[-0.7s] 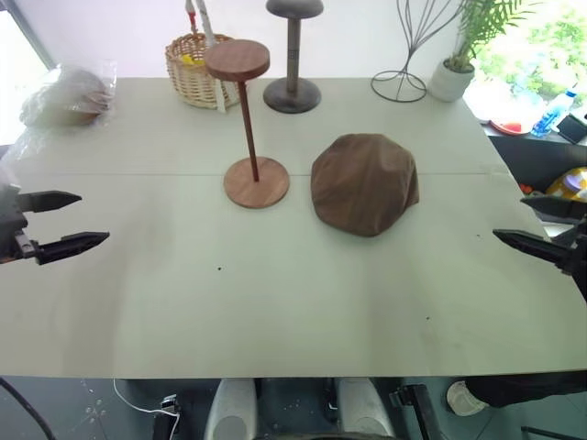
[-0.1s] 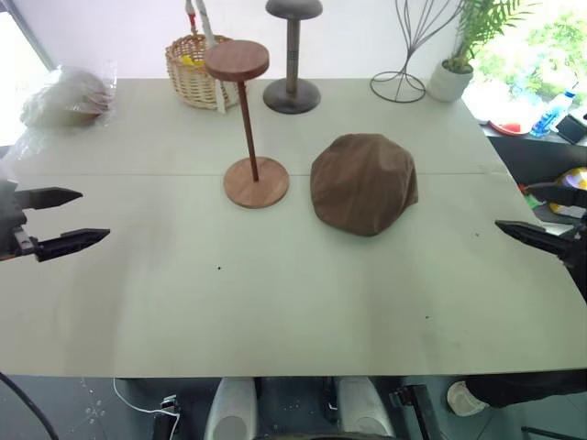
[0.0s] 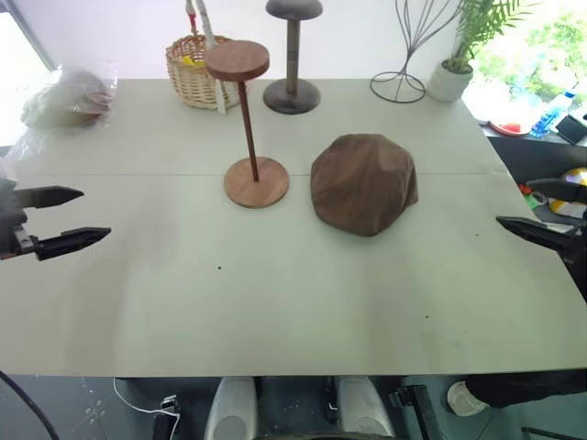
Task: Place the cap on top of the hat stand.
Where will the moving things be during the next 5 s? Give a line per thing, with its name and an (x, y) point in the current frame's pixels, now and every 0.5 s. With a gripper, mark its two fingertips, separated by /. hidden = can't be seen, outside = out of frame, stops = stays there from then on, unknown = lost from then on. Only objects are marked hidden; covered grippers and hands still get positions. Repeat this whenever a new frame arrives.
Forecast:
brown flat cap: (362, 183) (362, 183) (362, 183) (360, 183) (363, 182) (323, 128) (273, 62) (228, 20) (209, 71) (215, 79) (222, 84)
left gripper: (84, 193)/(112, 229) (143, 195)/(155, 236) (201, 196)/(197, 242) (206, 191)/(202, 236) (208, 183)/(205, 228) (181, 157)/(185, 200) (147, 126)/(159, 167) (119, 102)/(138, 142) (116, 107)/(138, 146) (127, 108)/(147, 148) (137, 105)/(156, 147)
right gripper: (526, 183)/(495, 217) (455, 187)/(421, 227) (385, 190)/(348, 237) (360, 201)/(336, 239) (360, 193)/(351, 211) (329, 135)/(325, 148) (288, 62)/(286, 76) (250, 13)/(250, 27) (223, 57)/(226, 71) (226, 66)/(229, 82) (238, 72)/(243, 91)

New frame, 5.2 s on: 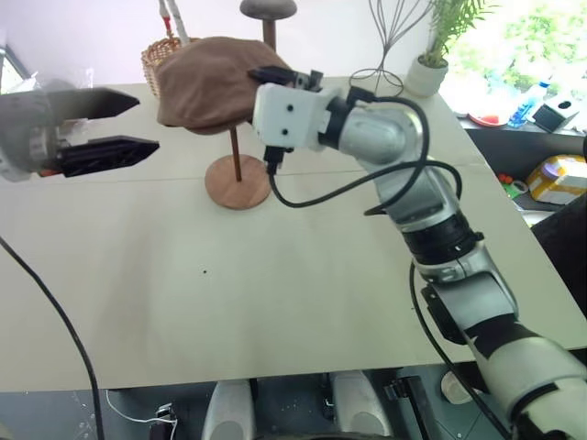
brown flat cap: (225, 83) (216, 82) (226, 82) (230, 81) (230, 82) (230, 85) (229, 89) (229, 96) (227, 101) stops
left gripper: (140, 101)/(160, 144) (140, 102)/(160, 145) (155, 89)/(181, 145) (199, 79)/(227, 142) (232, 77)/(252, 129) (245, 92)/(245, 111) (236, 101)/(232, 113) (224, 115)/(218, 128) (212, 126)/(205, 140) (165, 104)/(191, 167) (91, 162)/(125, 214)
right gripper: (248, 72)/(254, 92) (240, 63)/(236, 117) (354, 89)/(341, 146) (400, 82)/(385, 123) (403, 78)/(390, 112) (397, 84)/(383, 119) (396, 92)/(382, 127) (400, 100)/(386, 135) (403, 106)/(388, 142) (396, 104)/(383, 140) (378, 104)/(370, 141)

